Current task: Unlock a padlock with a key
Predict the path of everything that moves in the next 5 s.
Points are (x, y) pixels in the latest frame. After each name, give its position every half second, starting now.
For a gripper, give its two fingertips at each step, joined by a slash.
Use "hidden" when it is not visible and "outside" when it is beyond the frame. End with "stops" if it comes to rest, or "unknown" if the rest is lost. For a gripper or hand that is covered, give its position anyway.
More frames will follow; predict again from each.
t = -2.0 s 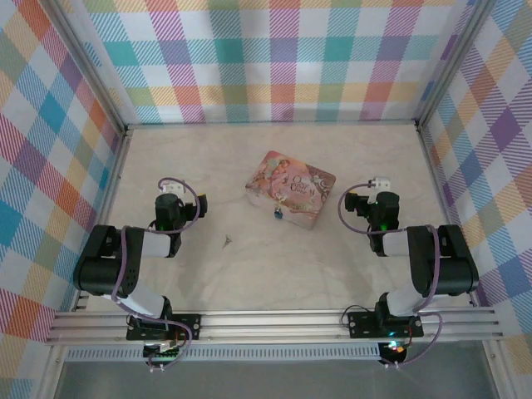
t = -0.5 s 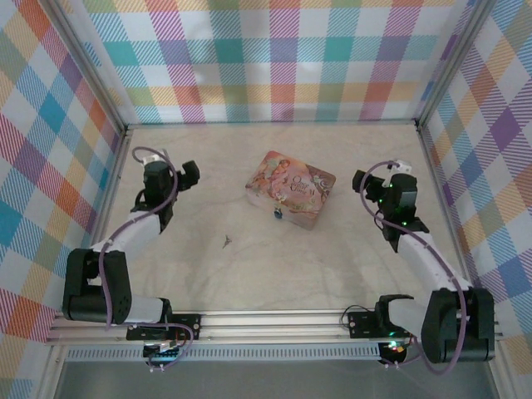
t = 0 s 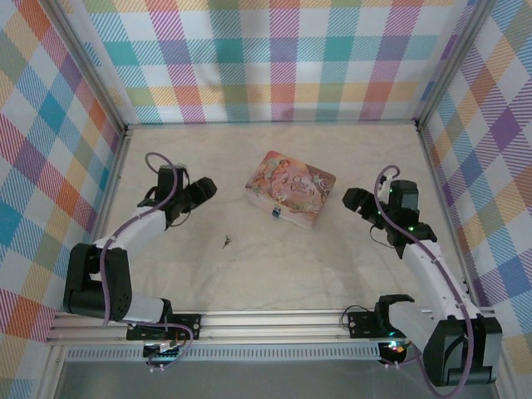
small silver keys on a ring: (227, 242) hidden hidden hidden hidden hidden hidden (287, 180) stops
robot's left gripper: (195, 195)/(211, 187) (215, 236)/(228, 232) (219, 240)/(230, 237) (223, 241)/(232, 239) (226, 238)/(226, 238) (238, 211)/(238, 211) (274, 185)/(274, 185) (283, 181)/(283, 181) (285, 177)/(285, 177) stops
robot's right gripper: (348, 193)/(364, 200) (339, 209)/(355, 215) (325, 218)/(343, 223) (326, 218)/(344, 223) (326, 217)/(344, 223) (325, 215)/(340, 221) (309, 194)/(318, 195) (304, 176)/(307, 176) (292, 175)/(294, 174) (293, 170)/(295, 168) (301, 167)/(302, 163)

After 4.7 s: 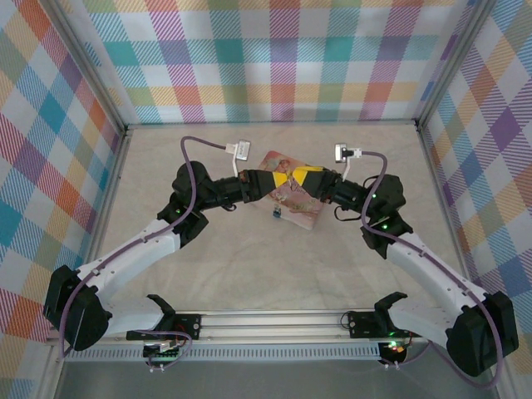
small silver keys on a ring: (289, 179) (289, 179) (288, 179) (288, 180) (284, 187) (278, 198) (278, 194) (278, 188) stops
robot's left gripper: (285, 176)/(285, 176) (285, 176)/(285, 176) (285, 176)/(285, 176) (282, 179)/(283, 179) (265, 177)/(270, 177) (266, 187)/(273, 187) (271, 194)/(275, 194) (273, 182)/(274, 183) stops
robot's right gripper: (296, 168)/(297, 166) (296, 169)/(297, 165) (289, 171)/(289, 170) (291, 173)/(291, 173) (290, 176)/(290, 176) (281, 198)/(281, 198) (280, 187)/(280, 187) (281, 180)/(281, 180) (280, 176)/(280, 176) (280, 177)/(280, 177) (286, 179)/(289, 176)

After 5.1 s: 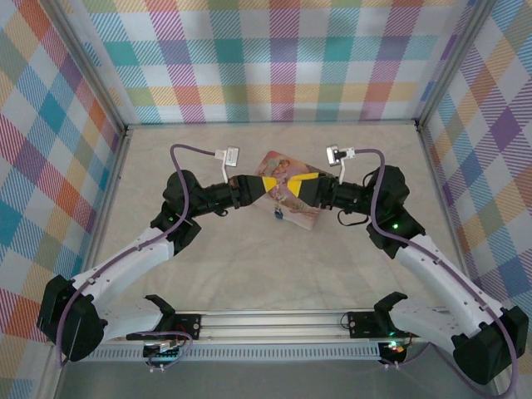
robot's left gripper: (275, 180)/(275, 180) (275, 181)/(275, 181) (276, 184)/(276, 184) (272, 185)/(275, 185) (266, 180)/(270, 183) (276, 181)/(276, 185) (275, 185)/(276, 187) stops
robot's right gripper: (289, 179)/(292, 176) (284, 182)/(287, 180) (278, 182)/(279, 181) (279, 183)/(279, 182) (281, 180)/(281, 180) (276, 175)/(276, 175) (280, 175)/(280, 175) (280, 175)/(280, 175) (284, 175)/(284, 175) (285, 179)/(285, 179) (286, 180)/(286, 180)

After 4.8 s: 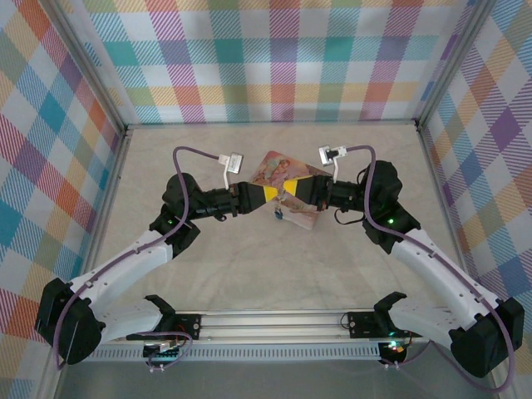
small silver keys on a ring: (281, 189) (281, 189) (282, 189) (284, 191) (285, 191) (285, 191) (286, 192) (286, 194) (287, 195) stops
robot's left gripper: (277, 190)/(277, 190) (280, 188)/(280, 191) (283, 188)/(283, 191) (283, 190)/(284, 190) (283, 190)/(285, 194) (288, 192)/(289, 194) stops

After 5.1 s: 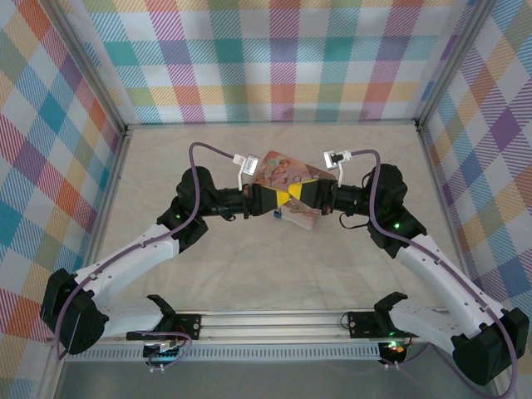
small silver keys on a ring: (290, 196) (288, 207) (286, 216) (286, 217) (285, 217) (285, 214) (284, 208) (285, 203) (285, 202) (286, 204) (282, 214)
robot's left gripper: (289, 195)/(289, 195) (285, 199)/(285, 199) (283, 214)/(283, 214) (283, 215)/(283, 215) (284, 215)/(284, 215) (282, 212)/(283, 214) (273, 201)/(278, 208) (277, 196)/(280, 200) (280, 197)/(282, 199) (280, 199)/(280, 199) (276, 209)/(276, 210)
robot's right gripper: (290, 184)/(291, 184) (292, 194)/(296, 190) (287, 196)/(290, 192) (284, 202)/(286, 199) (283, 208)/(284, 207) (285, 207)/(285, 207) (289, 199)/(289, 199) (289, 197)/(289, 197) (291, 195)/(291, 195) (291, 197)/(293, 194) (297, 198)/(308, 193)

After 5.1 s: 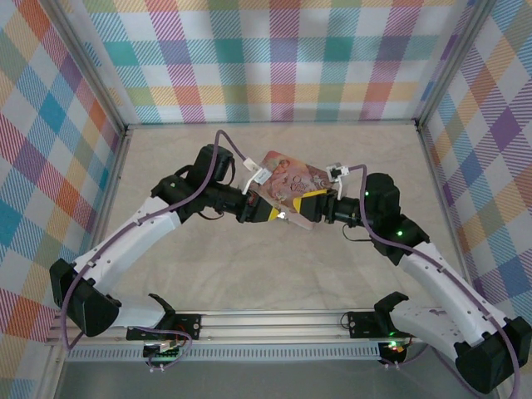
small silver keys on a ring: (282, 216) (283, 217) (281, 216) hidden hidden hidden (275, 159) (273, 158) hidden (277, 170) (280, 174)
robot's left gripper: (276, 213)/(276, 213) (276, 215)/(276, 215) (276, 213)/(276, 213) (259, 191)/(266, 194) (251, 177)/(262, 171) (267, 160)/(278, 151) (273, 157)/(279, 150) (279, 152)/(279, 152) (277, 154)/(278, 153) (270, 161)/(270, 161) (281, 172)/(281, 172)
robot's right gripper: (295, 198)/(305, 193) (286, 205)/(289, 201) (282, 213)/(283, 211) (289, 207)/(289, 207) (298, 177)/(298, 176) (283, 161)/(283, 161) (283, 158)/(283, 157) (281, 158)/(282, 158) (285, 171)/(300, 157) (301, 178)/(317, 173) (285, 179)/(291, 178)

